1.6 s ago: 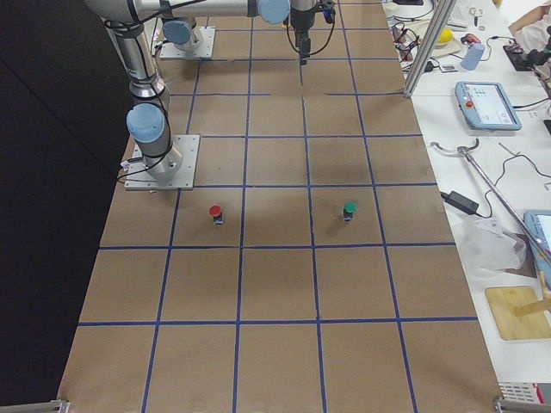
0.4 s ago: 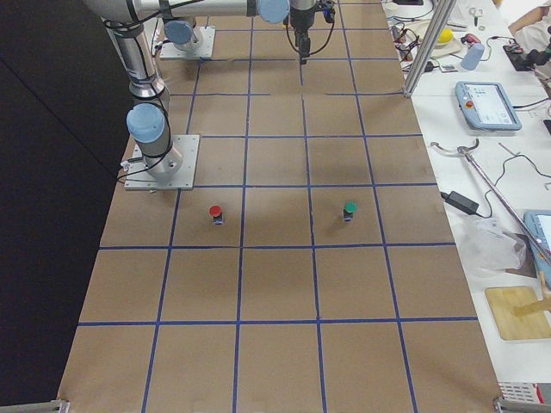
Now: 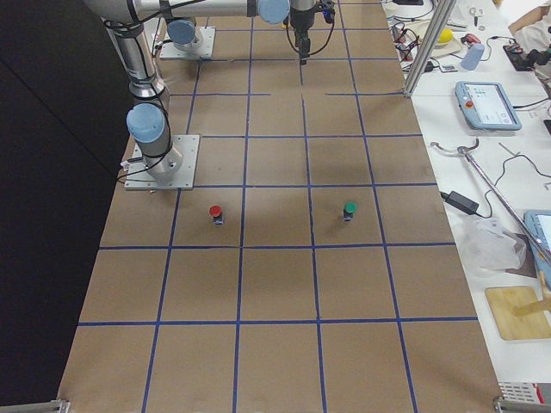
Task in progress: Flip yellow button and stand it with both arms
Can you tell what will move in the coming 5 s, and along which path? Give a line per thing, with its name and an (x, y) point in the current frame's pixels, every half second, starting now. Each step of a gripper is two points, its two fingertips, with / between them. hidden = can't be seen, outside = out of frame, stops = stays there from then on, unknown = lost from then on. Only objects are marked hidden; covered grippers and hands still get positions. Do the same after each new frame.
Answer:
robot's left gripper: outside outside outside (288, 0)/(286, 8) (284, 8)/(282, 16) (282, 12)/(280, 19) (282, 15)/(281, 19) (287, 9)/(287, 12) (281, 3)/(283, 4) (282, 3)/(285, 1) (291, 4)/outside
robot's right gripper: (298, 48)/(303, 64) (298, 47)/(303, 64) (298, 47)/(302, 64) (298, 48)/(302, 65) (298, 48)/(302, 65) (298, 48)/(302, 65) (298, 48)/(302, 65) (298, 48)/(302, 65) (298, 48)/(302, 65) (302, 46)/(305, 65) (310, 51)/(306, 74)

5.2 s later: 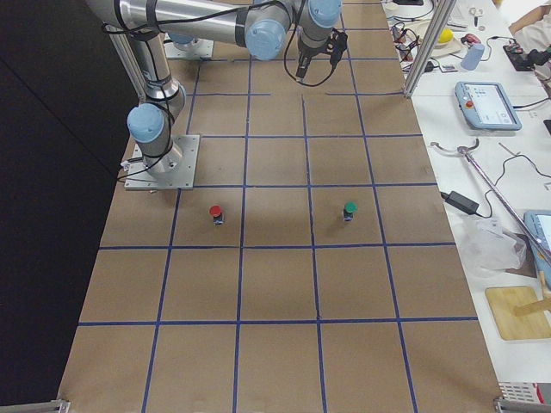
robot's right gripper: (308, 48)/(300, 73) (298, 27)/(285, 52) (291, 10)/(277, 35) (297, 5)/(284, 30) (302, 6)/(291, 30) (305, 9)/(295, 31) (310, 8)/(299, 28) (309, 8)/(297, 27) (302, 8)/(293, 24) (299, 8)/(292, 20) (300, 6)/(294, 18)

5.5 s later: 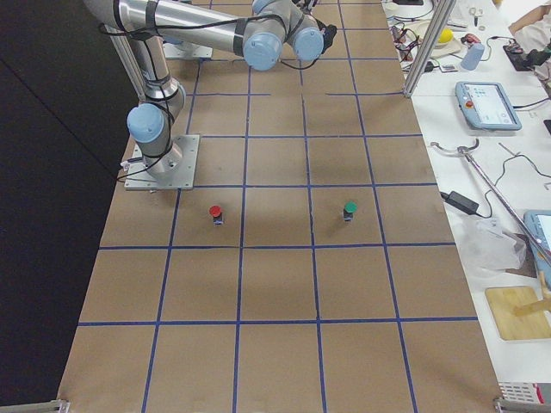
yellow push button: hidden hidden hidden (299, 142) (295, 167) (289, 193) (281, 209) (279, 213) stops
robot's left gripper: (281, 7)/outside (279, 12)/outside (281, 10)/(292, 12) outside outside outside outside outside stops
robot's right gripper: (303, 8)/(297, 18) (304, 43)/(301, 54) (302, 89)/(302, 99) (300, 128)/(302, 137) (295, 162)/(294, 171) (292, 190)/(286, 198) (286, 207)/(278, 213) (285, 213)/(275, 217) stops

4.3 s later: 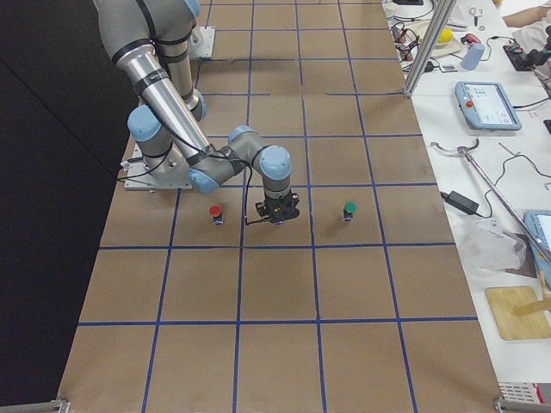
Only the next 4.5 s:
robot's right gripper: (283, 214)/(273, 217) (284, 214)/(273, 216) (285, 214)/(272, 217) (295, 211)/(276, 216) (316, 183)/(290, 193) (332, 124)/(308, 137) (323, 65)/(307, 81) (301, 39)/(293, 54) (296, 42)/(300, 58) (298, 49)/(303, 65)

